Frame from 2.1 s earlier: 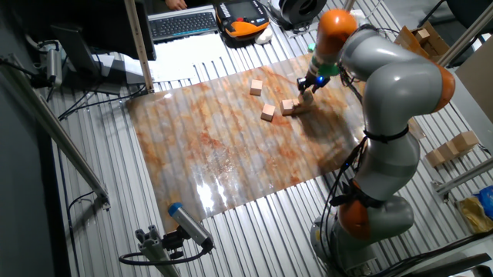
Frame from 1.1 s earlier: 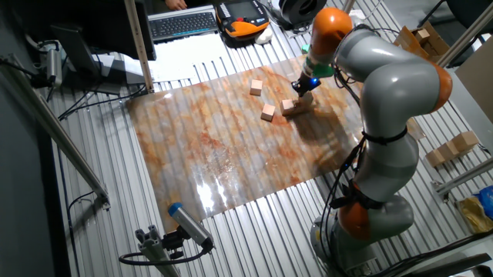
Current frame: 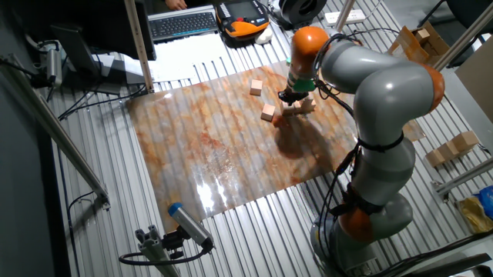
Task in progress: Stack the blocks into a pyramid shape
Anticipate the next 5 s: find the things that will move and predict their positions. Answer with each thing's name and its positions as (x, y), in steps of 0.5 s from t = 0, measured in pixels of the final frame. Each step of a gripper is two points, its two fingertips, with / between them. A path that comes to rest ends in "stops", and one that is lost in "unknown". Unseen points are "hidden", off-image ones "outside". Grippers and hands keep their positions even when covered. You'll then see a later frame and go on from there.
gripper: (288, 103)/(288, 103) (287, 104)/(287, 104) (282, 104)/(282, 104) (278, 106)/(278, 106) (276, 106)/(276, 106) (274, 107)/(276, 107) (272, 106)/(278, 107) (271, 106)/(277, 107) (270, 106)/(277, 107) (267, 106)/(278, 108) (266, 106)/(277, 109)

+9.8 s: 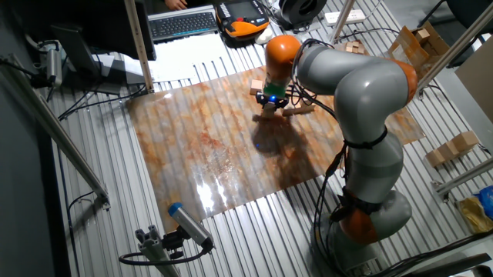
wooden cube: (269, 110) (271, 107) (272, 105) (276, 103) (280, 101) (283, 101) (285, 101) (287, 100) (288, 99) stops
gripper: (263, 107)/(273, 109) (265, 104)/(275, 108) (268, 100)/(277, 105) (273, 98)/(281, 104) (278, 95)/(284, 102) (281, 94)/(287, 101) (284, 93)/(290, 101) (287, 91)/(292, 100) stops

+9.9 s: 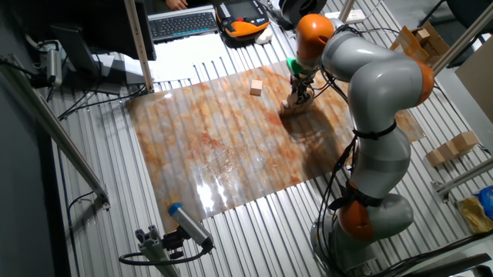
gripper: (293, 95)/(297, 103) (293, 94)/(296, 103) (293, 95)/(296, 103) (293, 95)/(296, 104) (293, 94)/(296, 103) (293, 94)/(296, 103) (293, 94)/(296, 103) (293, 92)/(297, 104) (292, 91)/(296, 103) (291, 88)/(295, 100) (284, 89)/(289, 98)

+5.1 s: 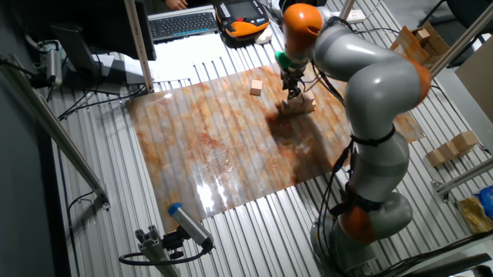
gripper: (284, 90)/(288, 97) (284, 93)/(285, 94) (281, 95)/(281, 95) (281, 94)/(281, 94) (281, 95)/(281, 95) (281, 94)/(281, 94) (281, 94)/(281, 94) (281, 94)/(281, 94) (279, 92)/(279, 92) (277, 86)/(277, 86) (273, 78)/(273, 78)

